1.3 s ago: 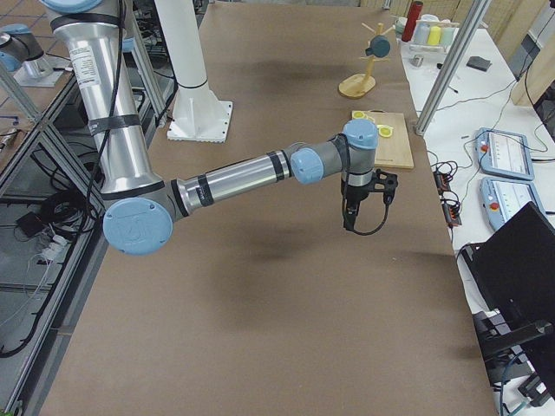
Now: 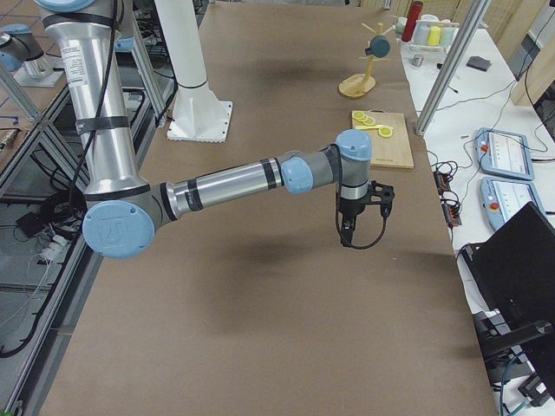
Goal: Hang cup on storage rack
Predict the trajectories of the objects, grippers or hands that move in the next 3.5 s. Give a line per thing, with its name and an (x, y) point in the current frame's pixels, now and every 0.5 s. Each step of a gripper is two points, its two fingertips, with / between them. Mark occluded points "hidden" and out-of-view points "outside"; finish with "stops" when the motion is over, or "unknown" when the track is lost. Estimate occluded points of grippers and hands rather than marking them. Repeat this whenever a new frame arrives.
robot's left gripper: (347, 0)/(347, 5) (337, 2)/(338, 7) (322, 0)/(322, 7) (312, 2)/(312, 9) stops
robot's right gripper: (351, 222)/(347, 246) (337, 242)/(335, 267) (313, 260)/(310, 288) (306, 258)/(302, 288) (306, 252)/(303, 282) (308, 250)/(305, 280) stops

